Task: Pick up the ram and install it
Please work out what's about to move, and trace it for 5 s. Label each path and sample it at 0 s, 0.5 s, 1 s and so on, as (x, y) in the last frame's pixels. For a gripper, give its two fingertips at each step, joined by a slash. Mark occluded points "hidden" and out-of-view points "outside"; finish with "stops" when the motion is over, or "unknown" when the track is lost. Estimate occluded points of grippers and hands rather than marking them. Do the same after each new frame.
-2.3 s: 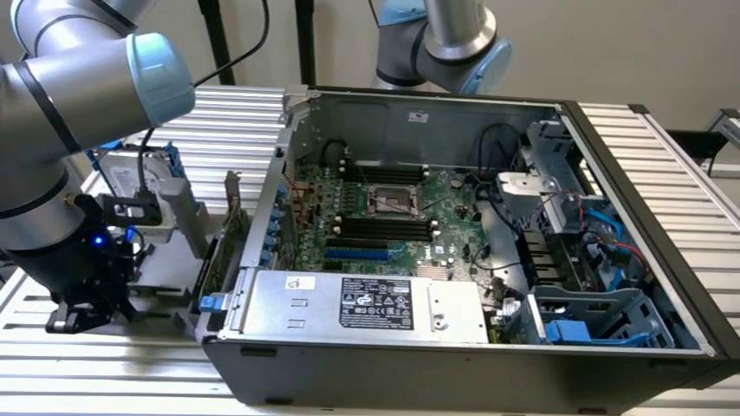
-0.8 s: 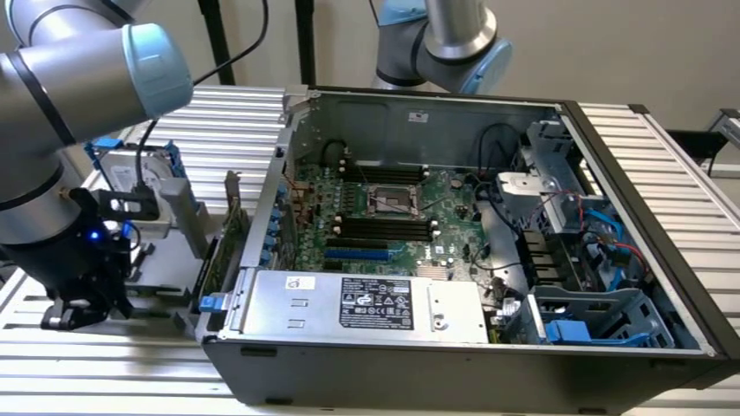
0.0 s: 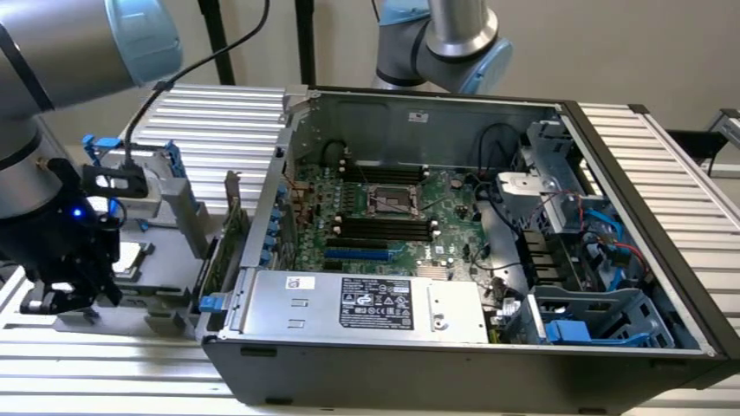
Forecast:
green RAM stick: (108, 296) (97, 286) (88, 277) (87, 266) (91, 252) (103, 237) (118, 222) (134, 207) (151, 194) (175, 188) (199, 182)
gripper: (112, 300)/(110, 303) (105, 290)/(103, 293) (102, 279)/(100, 282) (101, 267)/(99, 270) (103, 254)/(102, 257) (111, 239)/(110, 242) (125, 223)/(124, 227) (141, 207)/(140, 210) (160, 191)/(159, 194) (183, 180)/(182, 183) (210, 178)/(208, 181)

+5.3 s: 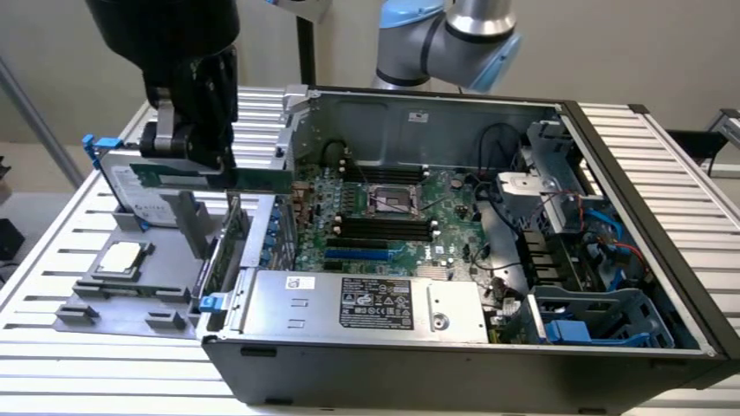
green RAM stick: (214, 178) (241, 179) (269, 179) (297, 178) (320, 175) (342, 172) (364, 169) (376, 163) (385, 156) (394, 149) (396, 146)
gripper: (226, 178)/(225, 181) (253, 178)/(252, 182) (280, 179)/(279, 182) (308, 178)/(307, 181) (334, 176)/(334, 179) (357, 174)/(357, 176) (375, 170)/(375, 172) (387, 163)/(387, 165) (395, 156)/(395, 158) (401, 149)/(402, 151) (402, 145)/(402, 147)

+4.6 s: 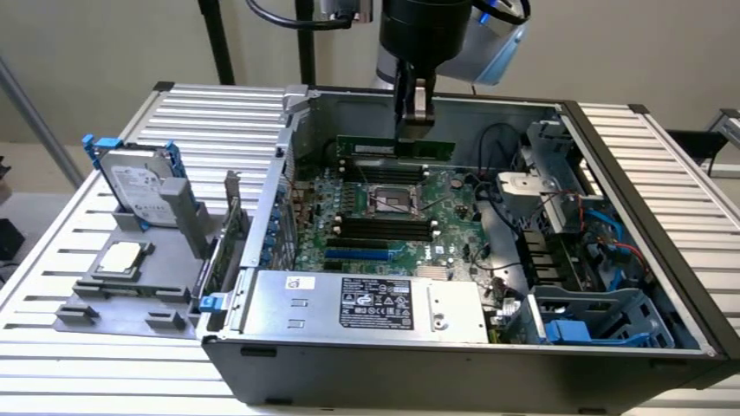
green RAM stick: (395, 148) (396, 146) (397, 146) (398, 148) (398, 150) (398, 152) (398, 156) (397, 166) (397, 175) (398, 181) (399, 188)
gripper: (402, 148)/(402, 150) (402, 145)/(402, 147) (403, 147)/(403, 149) (403, 147)/(403, 149) (403, 147)/(403, 149) (403, 147)/(403, 149) (402, 156)/(403, 158) (402, 166)/(402, 168) (402, 175)/(402, 177) (403, 182)/(403, 185) (404, 189)/(405, 191)

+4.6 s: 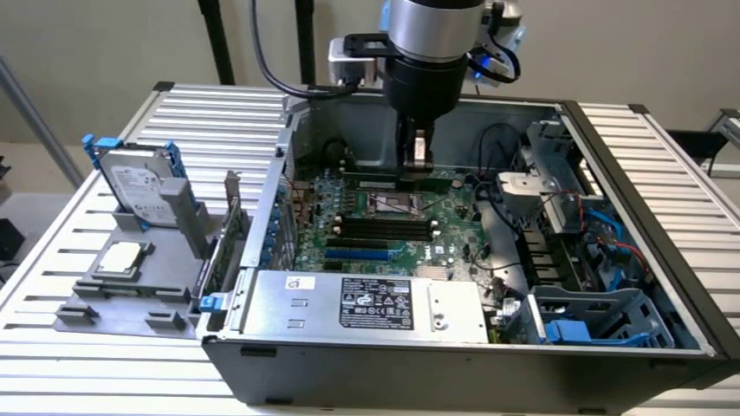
green RAM stick: (398, 183) (399, 189) (400, 195) (399, 199) (398, 204) (396, 208) (395, 213) (394, 215) (392, 218) stops
gripper: (403, 184)/(403, 186) (405, 190)/(405, 192) (406, 196)/(406, 198) (405, 201)/(406, 203) (405, 206)/(405, 208) (403, 210)/(403, 212) (400, 212)/(401, 215) (398, 214)/(399, 217) (397, 217)/(397, 219) stops

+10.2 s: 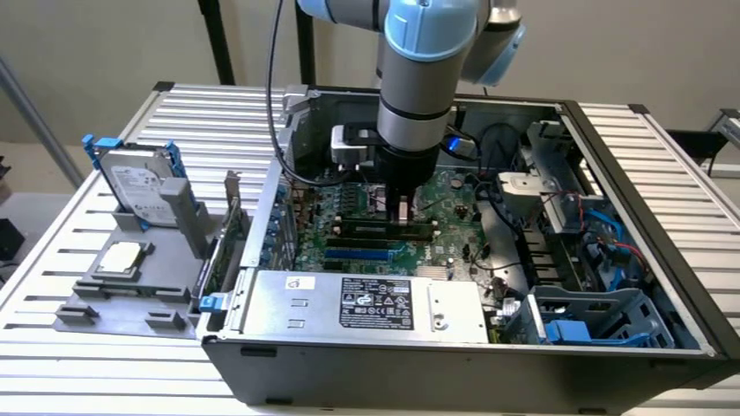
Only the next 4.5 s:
gripper: (391, 229)/(391, 231) (391, 225)/(392, 231) (392, 217)/(392, 223) (389, 216)/(389, 217) (388, 216)/(388, 216) (388, 216)/(388, 216) (388, 216)/(388, 216) (388, 217)/(388, 218) (387, 221)/(387, 221) (387, 225)/(387, 226)

